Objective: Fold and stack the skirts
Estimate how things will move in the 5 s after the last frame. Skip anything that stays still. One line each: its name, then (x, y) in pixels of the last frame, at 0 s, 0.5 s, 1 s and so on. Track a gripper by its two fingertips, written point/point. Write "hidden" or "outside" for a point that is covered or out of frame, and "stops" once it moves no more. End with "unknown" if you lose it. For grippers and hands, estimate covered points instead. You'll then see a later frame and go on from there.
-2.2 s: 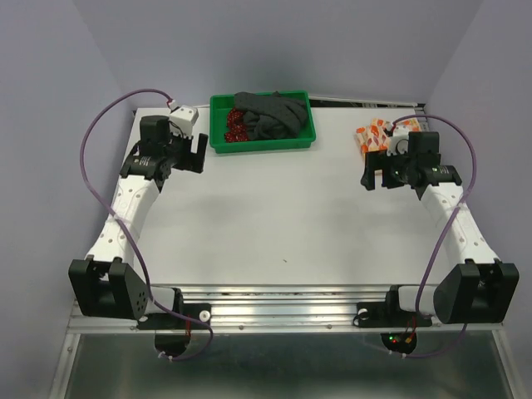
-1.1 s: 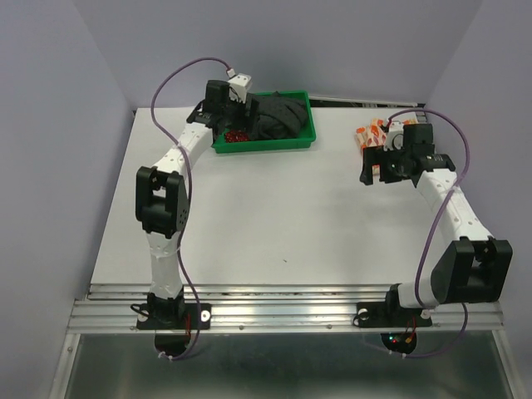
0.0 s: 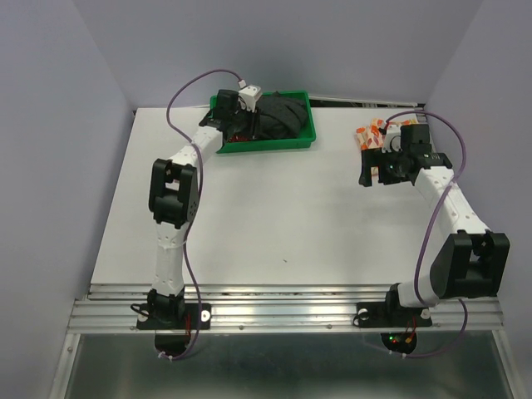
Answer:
dark grey dotted skirt: (272, 116) (272, 116) (267, 104) (267, 113) (291, 198) (293, 222) (294, 224) (294, 225) (294, 225) (294, 223) (289, 207)
robot's left gripper: (254, 129)/(261, 132) (257, 130)/(258, 130) (256, 102)/(257, 103) (260, 41)/(261, 42) (277, 168)/(278, 170) (274, 220)/(275, 222) (260, 205)/(267, 216) (252, 213)/(258, 222) (265, 223)/(268, 230) (266, 220)/(266, 220) (240, 165)/(240, 165)
robot's right gripper: (360, 181)/(386, 178) (360, 182)/(386, 178) (360, 181)/(386, 178) (359, 173)/(384, 169) (354, 170)/(378, 164) (345, 191)/(366, 187) (339, 179)/(357, 178) (308, 173)/(324, 172) (304, 182)/(317, 179) (318, 188)/(324, 186) (340, 171)/(340, 171)

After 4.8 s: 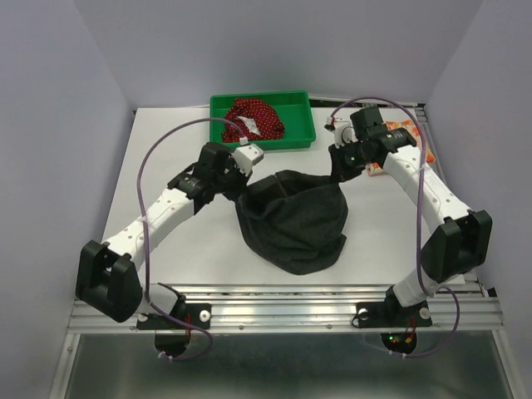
dark grey dotted skirt: (293, 220) (283, 188) (286, 204) (285, 204) (284, 203) (279, 193) (278, 130) (284, 85) (283, 114) (281, 80) (279, 110)
robot's left gripper: (247, 189)/(247, 189) (234, 135)/(234, 135) (240, 188)/(240, 188) (237, 187)/(248, 198) (232, 200)/(241, 206) (227, 162)/(228, 163) (225, 81)/(225, 81) (216, 37)/(216, 37) (218, 76)/(218, 76) (209, 28)/(209, 28) (213, 91)/(213, 91)
robot's right gripper: (331, 181)/(331, 181) (349, 136)/(349, 136) (342, 199)/(342, 199) (337, 198)/(337, 198) (336, 194)/(336, 194) (350, 174)/(350, 174) (358, 72)/(358, 72) (372, 26)/(372, 26) (361, 56)/(361, 56) (366, 9)/(366, 9) (353, 73)/(353, 73)

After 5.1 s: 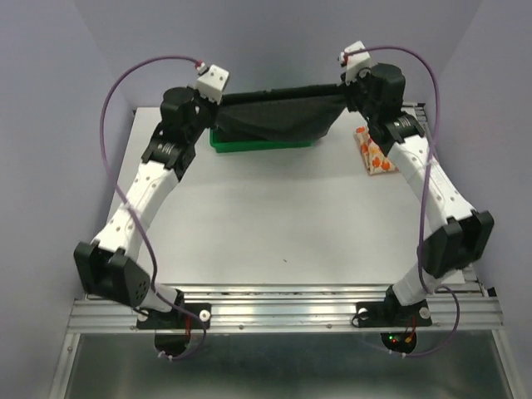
dark grey dotted skirt: (278, 114) (274, 180) (284, 214) (280, 230) (281, 230) (281, 231) (284, 229) (290, 233) (290, 226) (291, 220) (292, 217)
robot's left gripper: (212, 100)/(212, 100) (221, 212)/(224, 216) (221, 230)/(226, 251) (227, 222)/(232, 239) (217, 204)/(220, 206) (226, 196)/(229, 197) (267, 177)/(271, 181) (241, 170)/(247, 174) (244, 206)/(248, 209) (249, 172)/(254, 175) (236, 227)/(238, 234)
robot's right gripper: (354, 84)/(354, 84) (344, 215)/(348, 210) (353, 243)/(363, 218) (345, 231)/(356, 209) (336, 199)/(346, 189) (344, 228)/(351, 217) (308, 246)/(313, 233) (318, 221)/(325, 210) (325, 239)/(331, 229) (318, 224)/(327, 215) (295, 245)/(300, 238)

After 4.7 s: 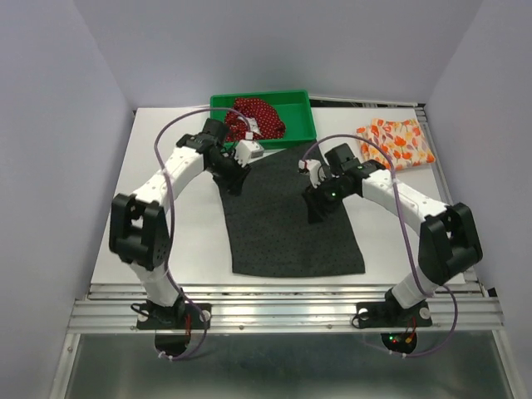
dark grey dotted skirt: (292, 217) (292, 217) (290, 218) (288, 219) (284, 230) (281, 237) (281, 237) (281, 237) (281, 233) (282, 219) (281, 202)
robot's left gripper: (237, 190)/(241, 195) (236, 244)/(236, 251) (237, 261)/(236, 267) (241, 231)/(240, 237) (227, 184)/(230, 188) (227, 149)/(237, 160) (229, 160)/(237, 170) (228, 166)/(235, 176) (233, 174)/(233, 175) (233, 166)/(233, 166) (228, 143)/(228, 143)
robot's right gripper: (308, 223)/(316, 213) (294, 263)/(299, 259) (289, 263)/(296, 262) (301, 194)/(311, 187) (308, 209)/(317, 201) (306, 218)/(318, 200) (325, 165)/(337, 149) (326, 174)/(331, 163) (328, 168)/(328, 167) (329, 159)/(329, 159) (333, 129)/(333, 129)

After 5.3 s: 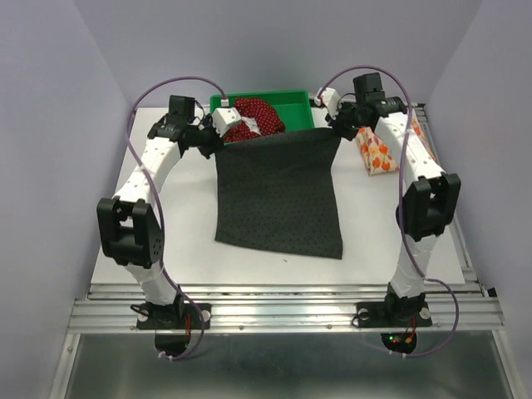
dark grey dotted skirt: (278, 194) (278, 219) (278, 219) (278, 221) (278, 228) (278, 228) (278, 227) (272, 216) (264, 201) stops
robot's left gripper: (223, 147)/(223, 147) (217, 208)/(217, 208) (222, 203)/(222, 203) (224, 205)/(224, 205) (225, 241)/(225, 243) (228, 211)/(232, 224) (237, 217)/(240, 223) (230, 225)/(231, 228) (246, 202)/(250, 209) (301, 181)/(304, 186) (306, 195)/(309, 200)
robot's right gripper: (338, 133)/(338, 133) (329, 219)/(329, 219) (326, 197)/(326, 197) (333, 193)/(333, 193) (335, 246)/(336, 242) (326, 233)/(333, 218) (318, 251)/(323, 245) (311, 214)/(316, 210) (321, 167)/(328, 164) (326, 193)/(326, 193) (323, 200)/(323, 200)

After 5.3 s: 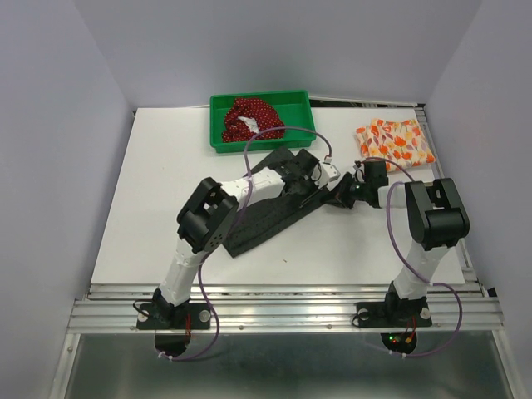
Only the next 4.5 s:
dark grey dotted skirt: (264, 201) (264, 201) (264, 201) (265, 201) (265, 201) (266, 201) (271, 202) (282, 202) (288, 203) (288, 205)
robot's left gripper: (303, 197)/(307, 203) (304, 197)/(309, 206) (308, 203)/(308, 203) (310, 199)/(310, 199) (314, 201)/(314, 201) (306, 207)/(311, 216) (261, 192)/(267, 202) (259, 240)/(260, 246) (272, 232)/(276, 245) (253, 218)/(256, 222)
robot's right gripper: (322, 199)/(322, 199) (322, 200)/(322, 200) (323, 200)/(323, 200) (323, 200)/(323, 200) (323, 200)/(323, 200) (328, 198)/(329, 199) (325, 172)/(326, 172) (340, 163)/(351, 165) (299, 185)/(310, 186) (294, 226)/(301, 228)

